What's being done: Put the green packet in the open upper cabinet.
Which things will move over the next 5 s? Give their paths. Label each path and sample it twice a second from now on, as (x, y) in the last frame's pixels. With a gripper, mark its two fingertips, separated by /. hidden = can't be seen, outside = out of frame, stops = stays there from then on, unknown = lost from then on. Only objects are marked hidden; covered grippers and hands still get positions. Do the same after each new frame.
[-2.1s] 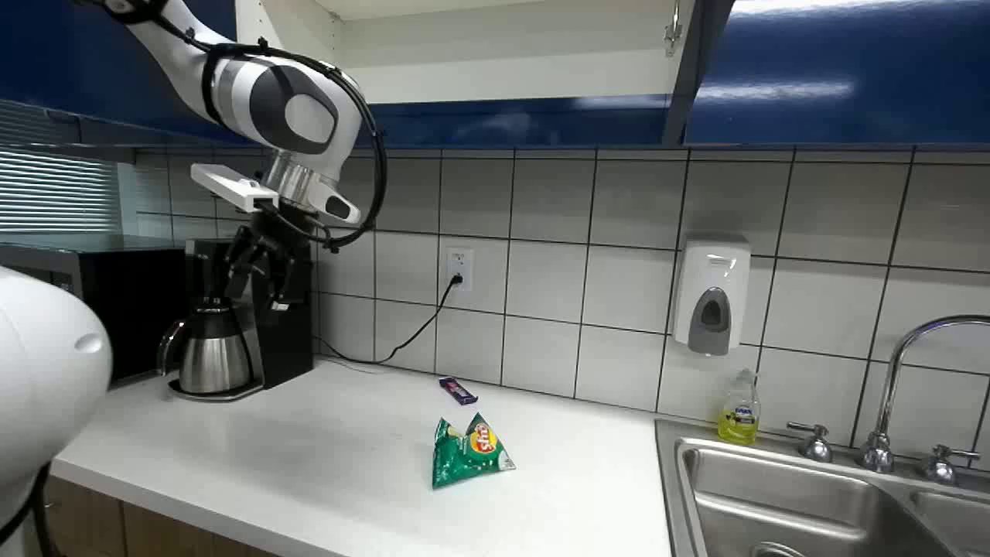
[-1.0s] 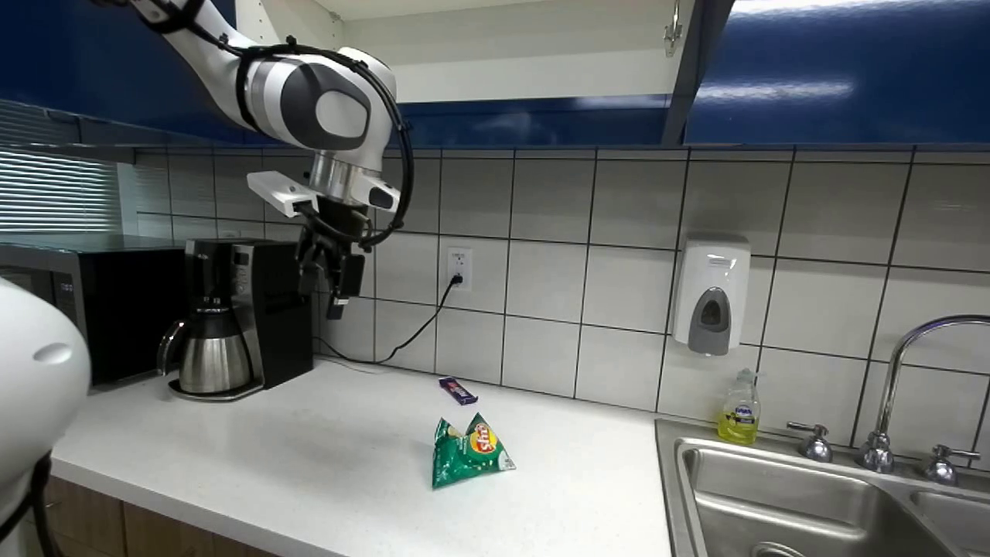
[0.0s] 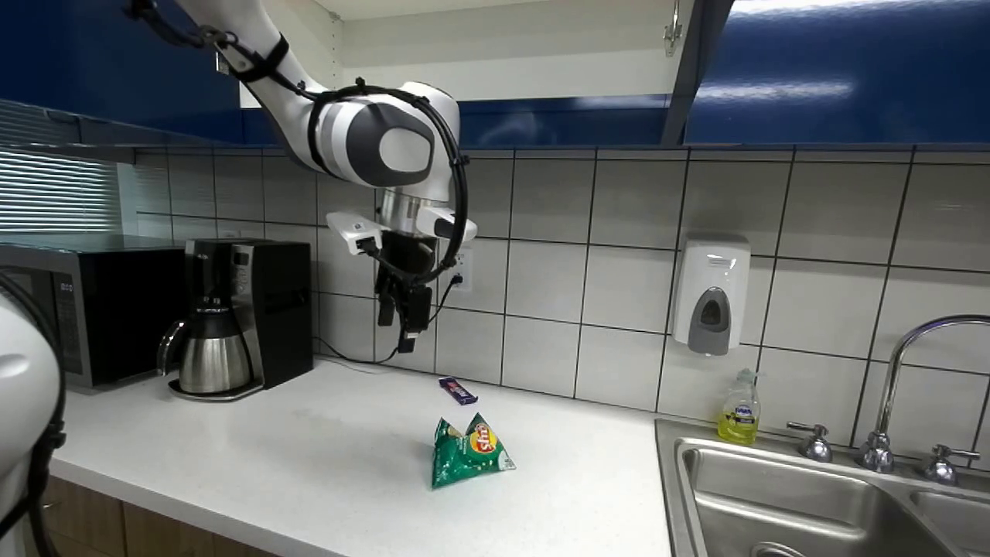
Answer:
green chip packet: (469, 453) (469, 453) (469, 453) (469, 453) (469, 453) (469, 453) (469, 453) (469, 454) (469, 454) (466, 447) (453, 438)
gripper: (407, 351)/(385, 327) (437, 378)/(416, 352) (449, 400)/(429, 375) (457, 418)/(437, 394) (466, 431)/(446, 408) (474, 445)/(455, 420) (478, 453)/(460, 428) (479, 456)/(462, 432) (474, 457)/(466, 444) (472, 445)/(471, 443) (454, 433)/(454, 433)

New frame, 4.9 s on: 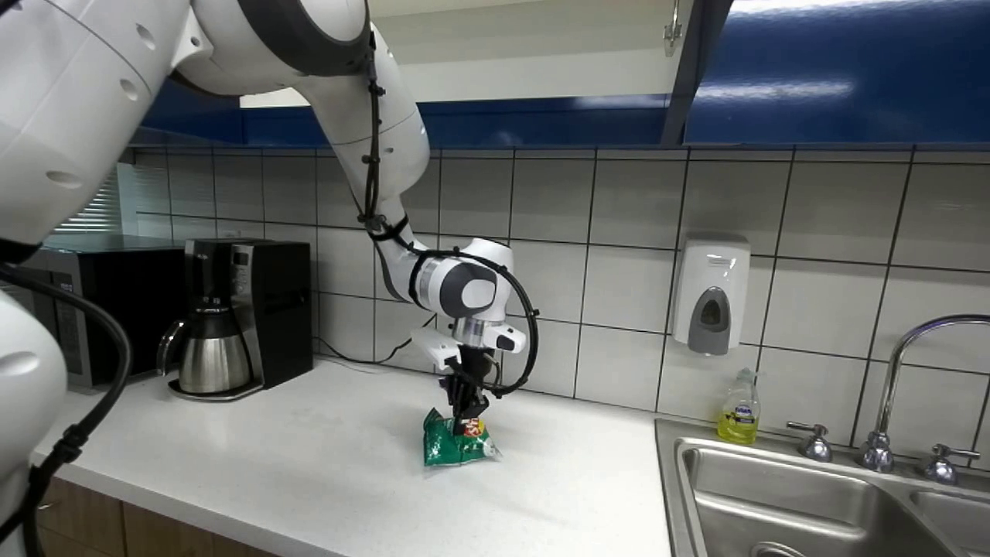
green chip packet: (456, 439) (431, 428) (405, 414) (378, 399) (353, 376) (332, 298) (317, 220) (317, 141) (325, 71) (355, 39) (389, 39)
gripper: (458, 434)/(458, 434) (433, 423)/(432, 423) (415, 402)/(414, 402) (384, 394)/(384, 394) (361, 371)/(360, 371) (341, 299)/(340, 299) (320, 204)/(319, 203) (317, 116)/(316, 116) (325, 59)/(325, 59) (357, 25)/(356, 25) (392, 25)/(392, 25)

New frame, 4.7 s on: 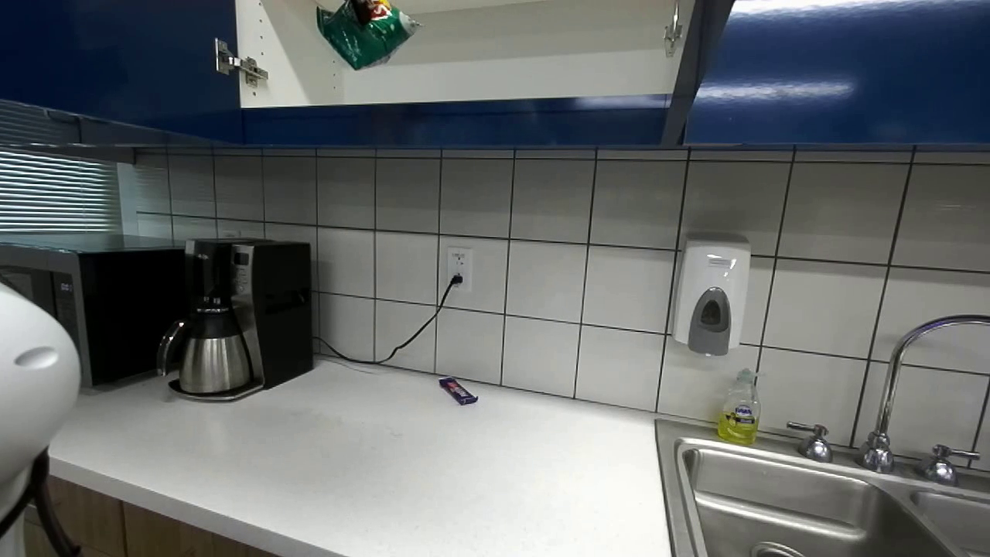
green chip packet: (365, 31) (401, 43) (411, 58) (418, 73) (418, 79) (423, 87) stops
gripper: (368, 21)/(367, 21) (402, 31)/(402, 31) (420, 45)/(420, 45) (418, 66)/(418, 66) (420, 73)/(419, 73) (429, 80)/(417, 81) (432, 71)/(401, 72) (420, 62)/(385, 62) (405, 59)/(367, 59) (383, 49)/(342, 52) (358, 89)/(314, 88)

